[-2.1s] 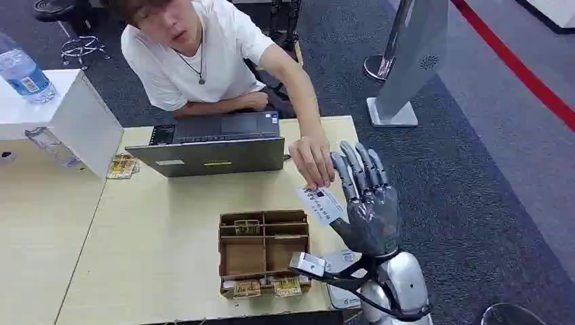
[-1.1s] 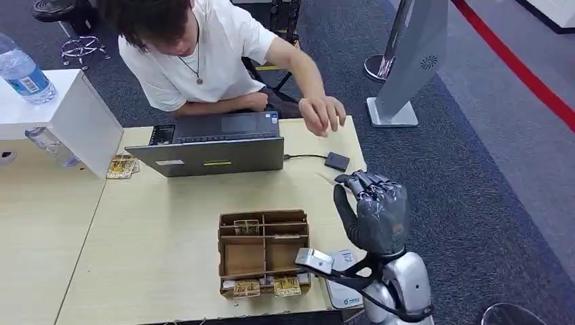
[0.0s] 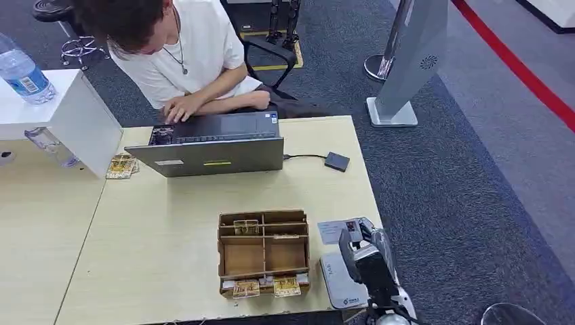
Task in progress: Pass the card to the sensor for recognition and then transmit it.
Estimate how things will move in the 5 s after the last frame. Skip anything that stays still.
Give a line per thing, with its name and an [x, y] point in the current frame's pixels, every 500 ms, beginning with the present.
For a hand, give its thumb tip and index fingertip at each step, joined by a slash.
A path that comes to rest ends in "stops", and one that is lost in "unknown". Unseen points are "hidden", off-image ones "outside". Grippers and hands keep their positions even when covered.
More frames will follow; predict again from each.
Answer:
white ID card: [341, 232] [349, 238] [351, 249] [351, 258] [352, 264] [353, 265] [353, 265] [355, 260] [357, 245] [359, 230] [350, 214]
robot hand: [345, 231]/[353, 224] [352, 238]/[361, 231] [355, 250]/[367, 242] [355, 258]/[366, 250] [356, 264]/[365, 254] [358, 266]/[364, 255] [360, 267]/[363, 256] [362, 262]/[364, 251] [362, 246]/[368, 238] [363, 230]/[372, 224] [355, 214]/[361, 208]
human hand on the right: [167, 112]/[168, 122] [181, 101]/[183, 113] [217, 101]/[219, 112] [233, 98]/[238, 107] [242, 95]/[248, 104] [239, 95]/[245, 105] [236, 94]/[242, 106] [239, 94]/[246, 107] [250, 94]/[260, 111] [260, 94]/[274, 114] [279, 111]/[295, 134]

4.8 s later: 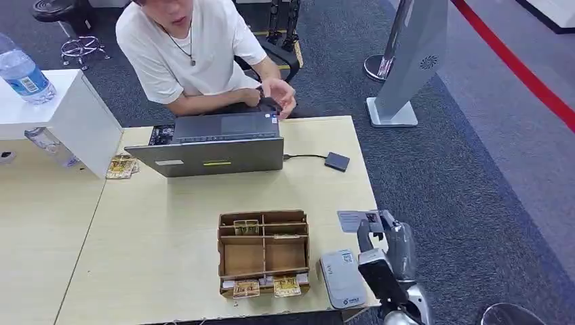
white ID card: [360, 221] [335, 203] [310, 191] [302, 170] [288, 115] [217, 116] [197, 124] stops
robot hand: [364, 221]/[374, 215] [341, 204]/[342, 197] [311, 192]/[312, 184] [304, 189]/[306, 172] [296, 203]/[319, 152] [287, 233]/[311, 173] [284, 252]/[301, 192] [285, 259]/[293, 201] [286, 263]/[286, 208] stops
human hand on the right: [267, 94]/[282, 116] [298, 136]/[314, 162] [286, 171]/[308, 172] [283, 170]/[307, 165] [276, 111]/[292, 111] [214, 106]/[220, 112] [194, 106]/[199, 116] [192, 103]/[198, 112] [190, 99]/[198, 105] [184, 95]/[187, 106] [177, 91]/[177, 107]

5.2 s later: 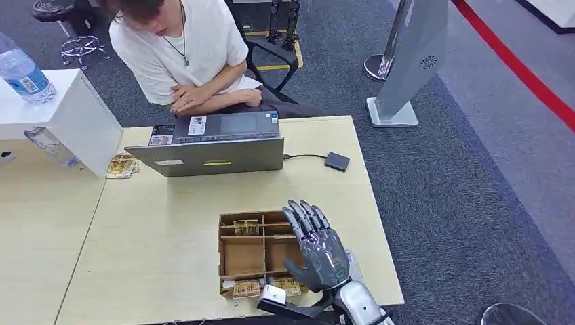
yellow card packet: [287, 238] [287, 238] [287, 238] [287, 238] [285, 238] [279, 231] [282, 213] [295, 190] [307, 166] [260, 141] [198, 116]
robot hand: [287, 262]/[285, 209] [288, 256]/[286, 217] [289, 250]/[288, 225] [290, 246]/[288, 232] [288, 243]/[286, 233] [282, 240]/[280, 227] [280, 230]/[280, 213] [281, 216]/[283, 188] [283, 201]/[286, 163] [293, 206]/[311, 158] [306, 216]/[342, 158]
human hand on the right: [174, 89]/[172, 108] [178, 93]/[179, 111] [183, 96]/[186, 115] [185, 98]/[190, 116] [182, 95]/[187, 112] [193, 90]/[198, 103] [226, 99]/[236, 106] [258, 126]/[272, 129] [291, 153]/[308, 153] [253, 135]/[266, 138] [197, 106]/[205, 114]

